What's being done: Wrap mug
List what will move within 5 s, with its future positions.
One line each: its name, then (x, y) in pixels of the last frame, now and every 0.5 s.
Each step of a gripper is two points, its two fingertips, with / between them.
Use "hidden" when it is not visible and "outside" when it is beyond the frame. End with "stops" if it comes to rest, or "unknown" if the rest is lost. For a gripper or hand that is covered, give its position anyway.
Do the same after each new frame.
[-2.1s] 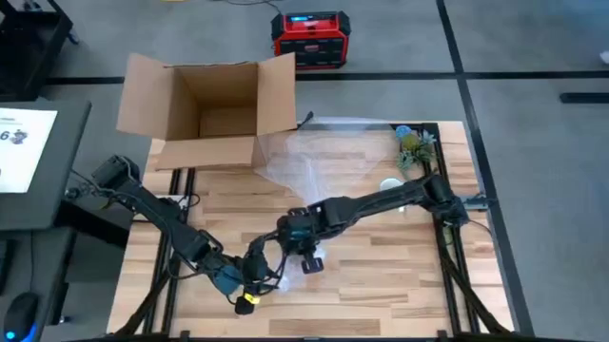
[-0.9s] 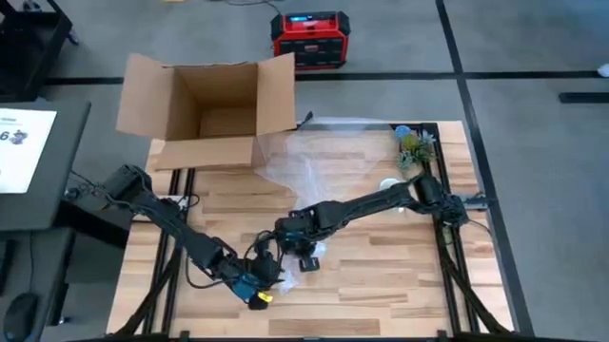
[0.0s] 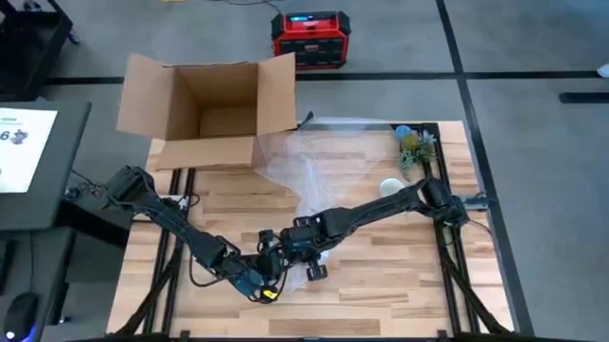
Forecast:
left gripper: (294, 261)/(292, 265) (294, 260)/(292, 265) (294, 260)/(292, 265) (294, 260)/(292, 265) (290, 265)/(288, 269) (288, 265)/(286, 269) (289, 263)/(287, 267) (290, 259)/(288, 266) (290, 255)/(289, 264) (292, 251)/(291, 260) (295, 247)/(294, 256)
right gripper: (289, 251)/(292, 258) (285, 251)/(287, 258) (282, 253)/(284, 259) (279, 256)/(281, 261) (283, 253)/(285, 258) (287, 252)/(289, 257) (283, 252)/(285, 257) (284, 248)/(285, 253) (286, 244)/(287, 247) (297, 230)/(298, 233) (313, 209)/(315, 213)

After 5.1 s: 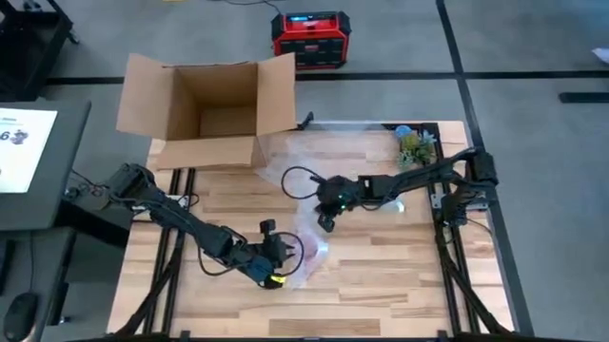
left gripper: (295, 247)/(294, 256) (298, 246)/(297, 255) (301, 245)/(300, 255) (301, 246)/(300, 255) (301, 248)/(300, 255) (300, 248)/(299, 255) (292, 245)/(291, 252) (288, 243)/(288, 250) (275, 237)/(275, 243) stops
right gripper: (315, 206)/(317, 211) (308, 223)/(310, 227) (300, 239)/(302, 244) (297, 243)/(299, 248) (295, 247)/(296, 252) (293, 249)/(295, 254) (299, 246)/(301, 252) (298, 245)/(300, 251) stops

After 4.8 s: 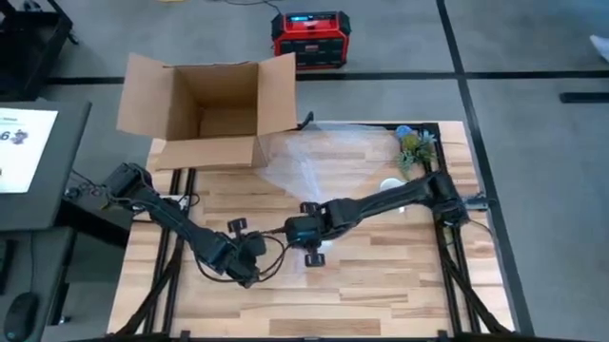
red mug: (313, 244) (313, 244) hidden (314, 243) (316, 244) (316, 245) (317, 245) hidden hidden hidden (350, 232)
bubble wrap sheet: (309, 250) (310, 250) (311, 249) (312, 248) (314, 249) (316, 250) (316, 251) (315, 253) (320, 252) (338, 244) (348, 237)
left gripper: (272, 236)/(273, 241) (272, 237)/(273, 242) (272, 237)/(273, 242) (272, 237)/(273, 242) (272, 237)/(273, 243) (272, 237)/(273, 243) (273, 238)/(273, 244) (273, 238)/(274, 244) (266, 219)/(267, 226) (249, 171)/(253, 180) (242, 147)/(247, 155)
right gripper: (301, 240)/(303, 246) (300, 241)/(302, 247) (300, 238)/(301, 244) (299, 233)/(300, 241) (303, 238)/(304, 245) (306, 241)/(308, 249) (308, 241)/(310, 249) (309, 244)/(313, 253) (315, 248)/(320, 257) (331, 245)/(336, 254) (342, 241)/(347, 251)

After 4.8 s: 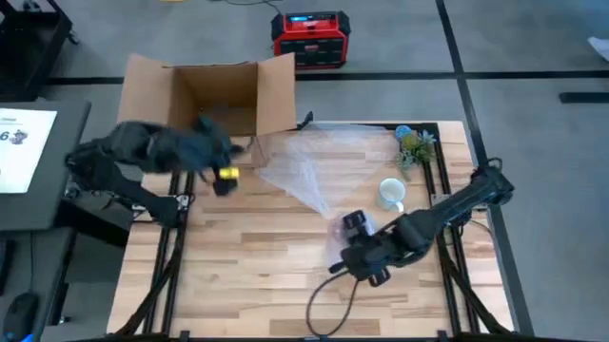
cardboard box: (211, 112) (219, 121) (226, 130) (234, 145) (241, 167) (245, 177) (254, 189) (255, 190) (267, 193) (276, 202) (281, 212)
red mug: (350, 234) (349, 230) (347, 226) (348, 219) (344, 206) (346, 218) (335, 185) (291, 203) (289, 198) (287, 195) (285, 194)
bubble wrap sheet: (348, 238) (347, 236) (346, 233) (347, 228) (344, 214) (346, 227) (335, 195) (291, 211) (286, 204) (285, 199) (283, 198)
bubble wrap sheet: (323, 162) (326, 165) (330, 167) (334, 171) (341, 189) (344, 197) (347, 199) (348, 199) (352, 200) (358, 198) (365, 196)
left gripper: (240, 143)/(245, 152) (247, 153)/(251, 159) (253, 163)/(258, 167) (260, 179)/(265, 181) (255, 196)/(259, 198) (256, 205)/(260, 208) (262, 211)/(266, 218) (237, 197)/(249, 219) (217, 237)/(233, 258) (217, 262)/(231, 282) (231, 270)/(240, 290)
right gripper: (341, 242)/(345, 253) (344, 238)/(348, 249) (347, 234)/(351, 245) (355, 225)/(356, 237) (350, 214)/(352, 229) (358, 224)/(360, 240) (347, 197)/(348, 216) (304, 209)/(307, 227) (285, 198)/(290, 214) (281, 193)/(287, 210) (285, 194)/(292, 211)

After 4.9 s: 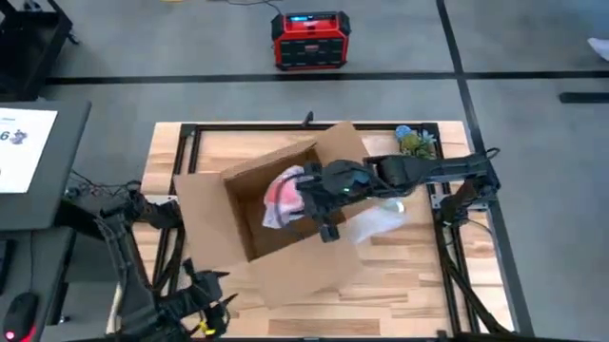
cardboard box: (281, 213) (282, 210) (285, 209) (280, 194) (275, 184) (275, 184) (275, 184) (275, 184) (271, 185) (270, 184) (273, 172)
red mug: (286, 193) (280, 200) (267, 195) (260, 195) (262, 198) (261, 197) (256, 188) (247, 175) (269, 200) (302, 200) (302, 192)
bubble wrap sheet: (285, 197) (276, 205) (262, 198) (256, 195) (258, 198) (258, 197) (251, 188) (242, 175) (268, 200) (300, 200) (300, 192)
left gripper: (229, 273)/(238, 294) (235, 260)/(247, 276) (241, 255)/(254, 268) (248, 250)/(258, 266) (252, 247)/(259, 265) (252, 247)/(259, 265) (252, 247)/(259, 265) (252, 247)/(260, 265) (255, 252)/(265, 271) (252, 244)/(263, 263) (241, 229)/(255, 247)
right gripper: (287, 193)/(293, 211) (278, 199)/(286, 214) (265, 194)/(272, 206) (259, 192)/(265, 202) (259, 195)/(266, 205) (256, 192)/(266, 207) (249, 182)/(260, 200) (241, 168)/(251, 186) (268, 170)/(277, 189) (292, 198)/(301, 215) (286, 209)/(291, 224)

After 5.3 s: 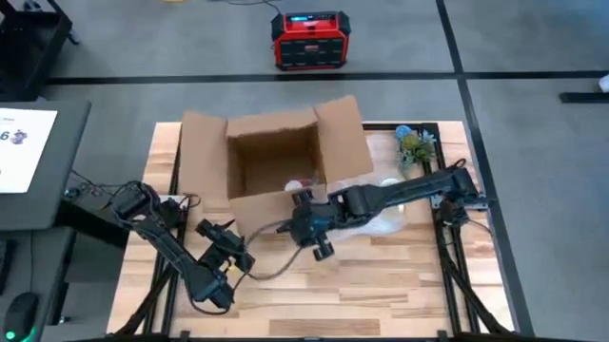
cardboard box: (275, 165) (260, 141) (260, 141) (260, 141) (258, 140) (256, 139) stops
red mug: (303, 187) (288, 158) (290, 158) (291, 158) (290, 157) stops
bubble wrap sheet: (300, 187) (286, 157) (288, 157) (289, 157) (288, 156) stops
bubble wrap sheet: (361, 190) (346, 192) (344, 192) (344, 192) (344, 192) (344, 192) (344, 192) (343, 192) (343, 192) (331, 228) (329, 233)
left gripper: (235, 219)/(250, 237) (231, 237)/(242, 249) (230, 253)/(240, 265) (253, 278)/(259, 295) (269, 261)/(272, 278) (284, 244)/(286, 261) (300, 226)/(300, 244) (285, 221)/(285, 237) (283, 243)/(281, 260) (277, 256)/(275, 273) (279, 256)/(276, 273)
right gripper: (282, 217)/(285, 229) (273, 192)/(276, 204) (287, 219)/(290, 234) (336, 262)/(340, 271) (337, 253)/(339, 260) (338, 244)/(339, 249) (339, 236)/(339, 238) (335, 233)/(335, 236) (337, 214)/(339, 218) (328, 256)/(330, 260) (314, 201)/(320, 219)

